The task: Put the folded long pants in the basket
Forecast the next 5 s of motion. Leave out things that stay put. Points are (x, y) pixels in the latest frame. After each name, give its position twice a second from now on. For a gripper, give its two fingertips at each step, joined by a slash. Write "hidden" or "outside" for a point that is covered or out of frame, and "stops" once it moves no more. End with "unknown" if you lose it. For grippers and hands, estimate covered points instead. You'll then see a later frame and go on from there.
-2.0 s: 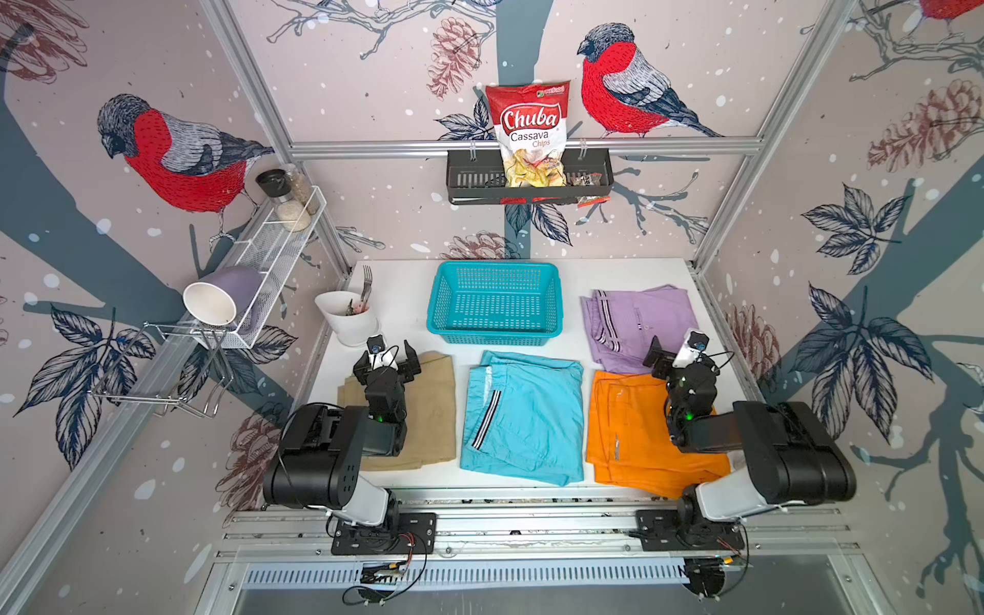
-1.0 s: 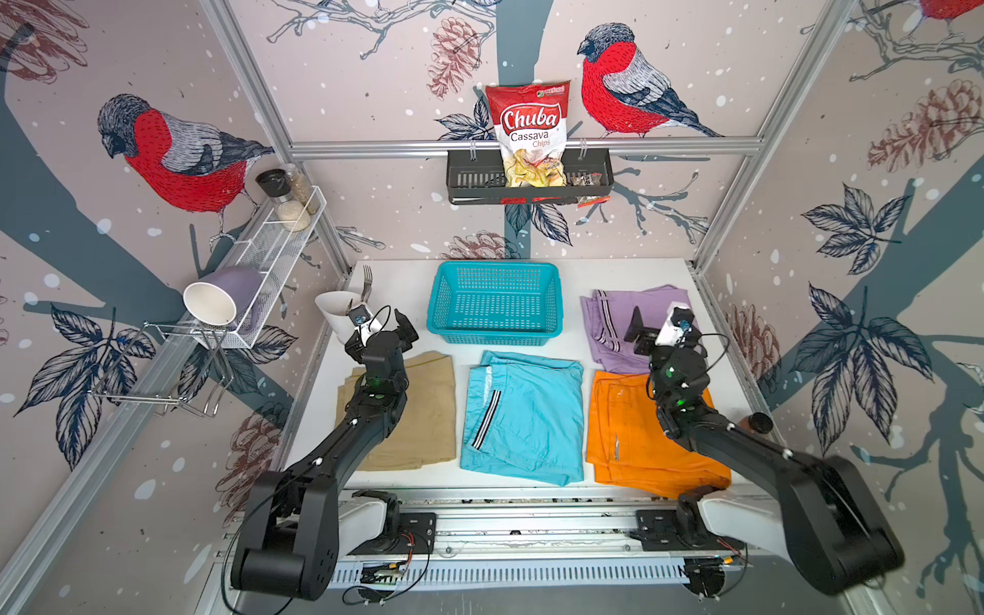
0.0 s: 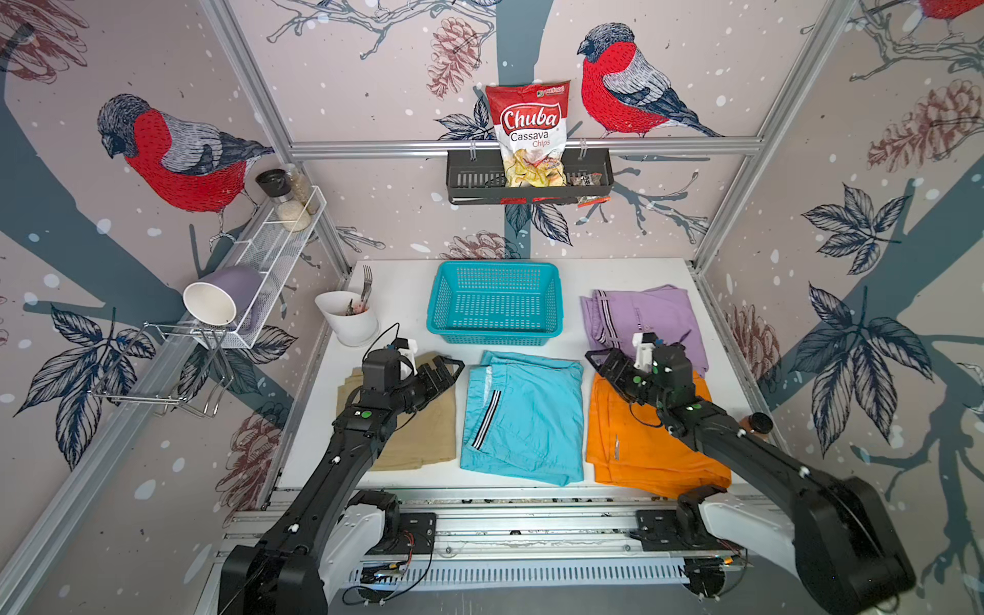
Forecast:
turquoise folded pants: (523, 417) (523, 417) (523, 417) (521, 414) (524, 411) (524, 395) (517, 323) (509, 291) (504, 300) stops
robot's left gripper: (441, 383)/(463, 364) (448, 391)/(470, 375) (455, 394)/(479, 378) (461, 399)/(487, 385) (477, 401)/(496, 392) (490, 386)/(493, 384) (474, 303)/(477, 301) (475, 275)/(478, 273) (469, 297)/(472, 294) stops
robot's right gripper: (587, 354)/(605, 373) (551, 379)/(574, 396) (550, 381)/(576, 396) (562, 389)/(564, 390) (567, 387)/(570, 389) (563, 376)/(566, 377) (560, 285)/(563, 286) (546, 257)/(549, 258) (538, 282)/(541, 283) stops

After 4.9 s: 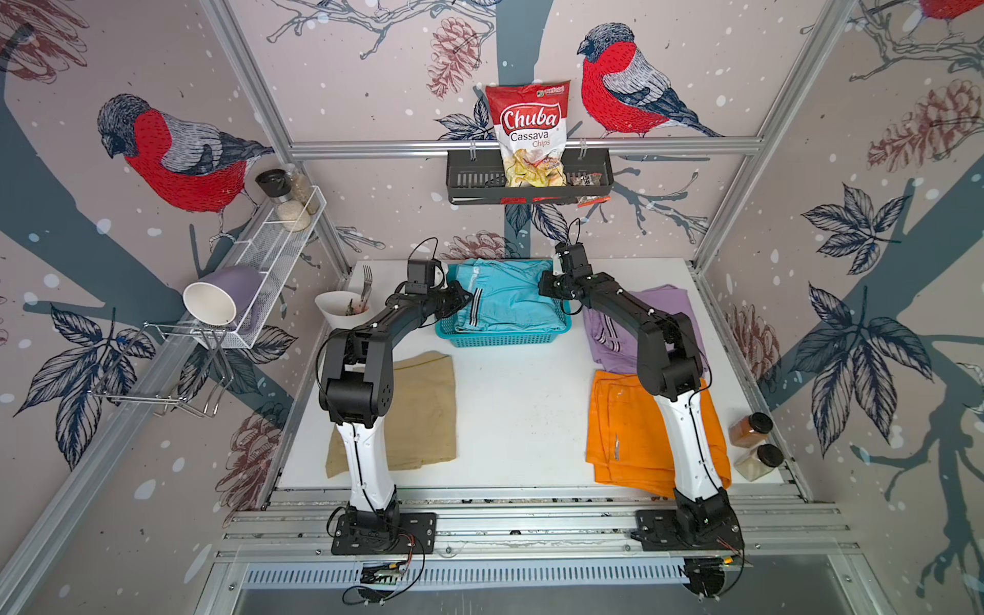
robot's left gripper: (468, 298)/(471, 296) (472, 299)/(474, 297) (460, 304)/(479, 291) (453, 308)/(476, 292) (463, 329)/(486, 312) (485, 332)/(491, 329) (479, 326)/(491, 319) (473, 324)/(490, 315) (488, 316)/(489, 315) (503, 332)/(507, 331) (486, 327)/(509, 317)

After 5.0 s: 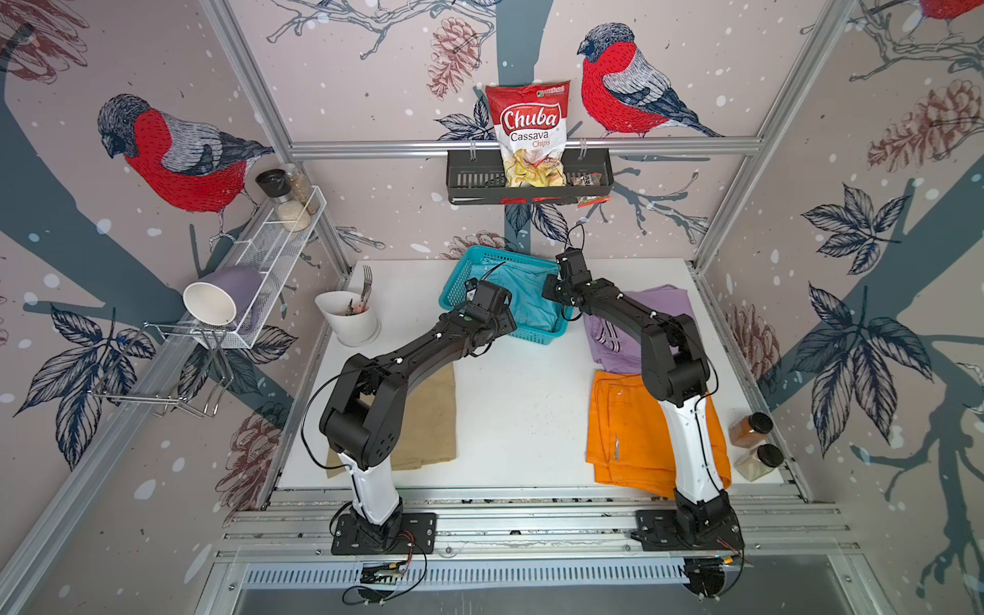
turquoise folded pants: (512, 295) (513, 294) (515, 289) (525, 296) (544, 307) (541, 314) (525, 323) (517, 322) (511, 316) (485, 304) (470, 301)
teal plastic basket: (507, 294) (507, 292) (512, 288) (522, 295) (544, 306) (539, 314) (522, 322) (514, 321) (507, 315) (481, 305) (467, 303)
robot's left gripper: (486, 327)/(509, 317) (486, 317)/(496, 312) (490, 309)/(495, 305) (508, 322)/(514, 318) (513, 330)/(519, 326) (507, 337)/(512, 333) (477, 345)/(481, 340) (469, 337)/(473, 333) (473, 337)/(477, 333) (469, 343)/(487, 328) (442, 337)/(474, 317)
robot's right gripper: (544, 288)/(552, 290) (544, 288)/(552, 290) (546, 289)/(554, 291) (536, 296)/(558, 299) (539, 281)/(568, 290) (557, 311)/(587, 322) (550, 297)/(579, 308) (573, 370)/(583, 374) (558, 349)/(562, 351) (541, 306)/(549, 311) (529, 319)/(559, 326)

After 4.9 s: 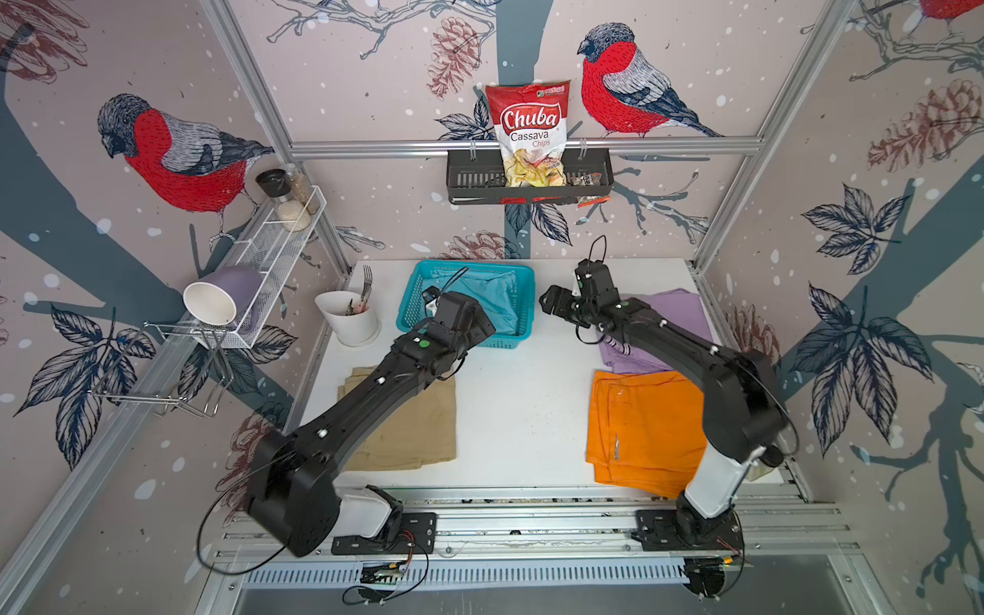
khaki folded pants: (395, 414) (395, 414) (412, 414) (450, 412) (523, 404) (521, 404) (513, 403) (500, 401) (498, 331) (483, 296) (469, 299)
robot's left gripper: (453, 337)/(484, 317) (398, 366)/(432, 344) (385, 369)/(419, 345) (402, 370)/(434, 350) (429, 397)/(461, 382) (445, 410)/(474, 399) (465, 402)/(474, 398) (457, 394)/(462, 392) (452, 315)/(457, 312) (437, 284)/(441, 280) (427, 291)/(431, 288)
robot's right gripper: (539, 300)/(565, 310) (464, 394)/(495, 390) (431, 394)/(448, 393) (501, 395)/(504, 395) (571, 390)/(574, 391) (566, 394)/(569, 394) (551, 390)/(553, 391) (541, 389)/(544, 389) (546, 313)/(548, 314) (522, 273)/(524, 273) (508, 288)/(511, 288)

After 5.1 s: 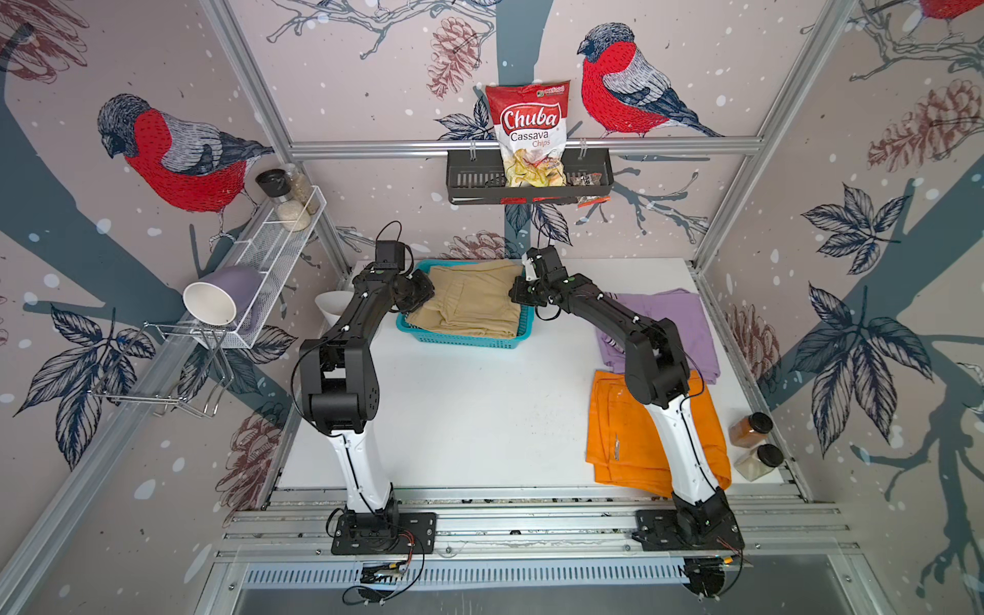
orange folded pants: (655, 432) (655, 432) (655, 432) (655, 432) (655, 432) (656, 432) (641, 437) (546, 414) (519, 407) (512, 407) (507, 369)
robot's left gripper: (428, 295)/(432, 292) (430, 303)/(433, 300) (421, 292)/(439, 272) (496, 378)/(526, 362) (564, 411)/(599, 407) (596, 414)/(626, 411) (604, 418)/(609, 417) (497, 390)/(503, 388) (476, 391)/(482, 389) (476, 392)/(481, 390) (471, 359)/(476, 357)
robot's right gripper: (509, 292)/(512, 293) (509, 292)/(512, 292) (511, 270)/(535, 275) (602, 273)/(632, 291) (652, 304)/(678, 325) (654, 302)/(679, 323) (654, 302)/(678, 323) (614, 335)/(637, 354) (560, 388)/(586, 401) (552, 393)/(553, 393) (552, 365)/(555, 366)

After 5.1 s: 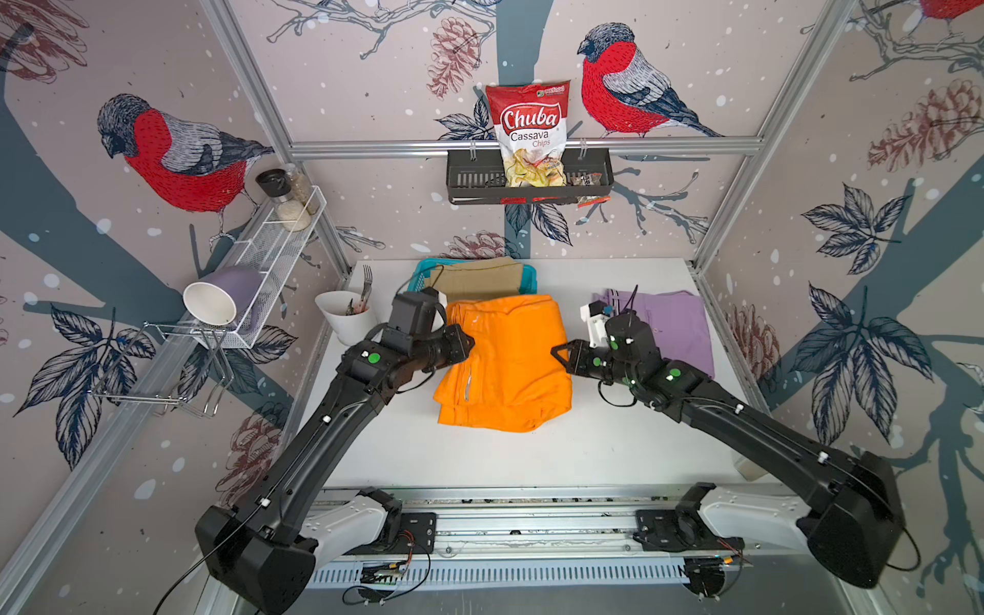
orange folded pants: (506, 363) (487, 294) (473, 292) stops
robot's left gripper: (466, 343)/(472, 340) (450, 272)/(455, 269) (436, 278)/(440, 275) (429, 280)/(433, 277) (424, 285)/(428, 281) (429, 291)/(432, 287) (411, 270)/(432, 252) (420, 306)/(443, 290) (421, 311)/(443, 295) (423, 311)/(443, 295) (482, 347)/(505, 338)
robot's right gripper: (552, 351)/(555, 352) (532, 286)/(536, 288) (518, 280)/(521, 282) (507, 280)/(511, 281) (505, 292)/(509, 294) (507, 302)/(510, 303) (514, 280)/(537, 290) (610, 358)/(628, 384) (629, 347)/(640, 376) (633, 357)/(634, 357) (630, 379)/(631, 381)

